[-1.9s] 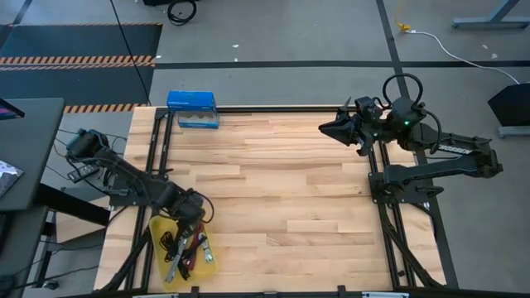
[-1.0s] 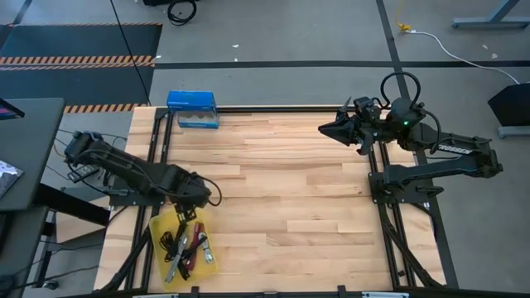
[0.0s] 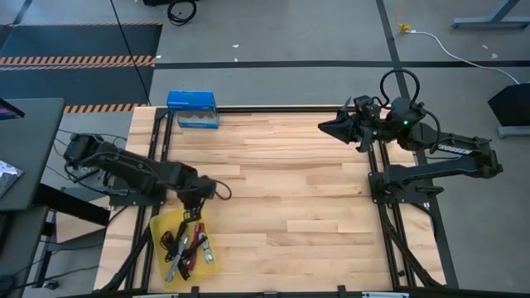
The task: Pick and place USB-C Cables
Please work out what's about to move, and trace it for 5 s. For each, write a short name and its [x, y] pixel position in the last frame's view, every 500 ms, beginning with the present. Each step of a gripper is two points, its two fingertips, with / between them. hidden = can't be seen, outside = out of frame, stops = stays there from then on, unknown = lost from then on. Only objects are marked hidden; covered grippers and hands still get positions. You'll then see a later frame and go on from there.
yellow plastic tray of cables: [183, 248] [224, 221] [251, 199] [256, 191] [259, 193] [262, 194] stops
robot's left gripper: [196, 204]/[196, 206] [208, 187]/[209, 187] [219, 181]/[220, 181] [222, 177]/[223, 177] [228, 176]/[233, 177] [237, 164]/[242, 169] [236, 176]/[241, 183] [245, 191]/[250, 199] [222, 195]/[228, 203] [208, 204]/[213, 212] [205, 209]/[211, 218]
robot's right gripper: [320, 127]/[318, 125] [320, 123]/[318, 121] [320, 122]/[318, 120] [320, 122]/[318, 120] [319, 125]/[317, 123] [307, 143]/[307, 141] [299, 126]/[299, 124] [282, 140]/[281, 136] [278, 182]/[277, 178] [272, 202]/[272, 198] [273, 201]/[273, 198]

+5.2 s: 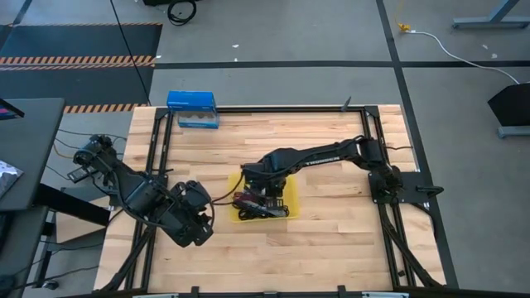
yellow plastic tray of cables: [263, 195] [263, 195] [263, 195] [264, 196] [264, 196] [266, 189] [267, 180] [267, 177] stops
robot's left gripper: [206, 210]/[211, 219] [207, 209]/[212, 218] [207, 209]/[212, 218] [213, 207]/[219, 215] [215, 208]/[221, 216] [218, 210]/[223, 218] [219, 210]/[224, 219] [219, 211]/[225, 219] [219, 211]/[225, 219] [219, 211]/[225, 218] [222, 195]/[228, 202]
robot's right gripper: [272, 195]/[272, 191] [270, 177]/[270, 173] [264, 179]/[264, 172] [268, 181]/[268, 172] [272, 177]/[272, 174] [277, 167]/[277, 167] [279, 159]/[279, 159] [278, 156]/[278, 156] [277, 156]/[277, 156] [276, 157]/[276, 153] [266, 151]/[266, 144]

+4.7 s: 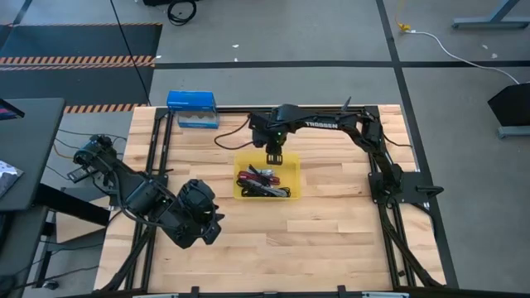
robot's left gripper: [218, 209]/[224, 216] [232, 186]/[235, 192] [258, 157]/[258, 157] [244, 139]/[244, 139] [207, 150]/[207, 150] [206, 149]/[206, 149] [212, 158]/[212, 158] [214, 163]/[214, 164] [214, 168]/[214, 169] stops
robot's right gripper: [271, 153]/[271, 148] [270, 144]/[271, 138] [292, 135]/[292, 133] [316, 135]/[316, 135] [335, 152]/[335, 152] [340, 142]/[340, 142] [331, 152]/[331, 152] [327, 162]/[327, 161] stops

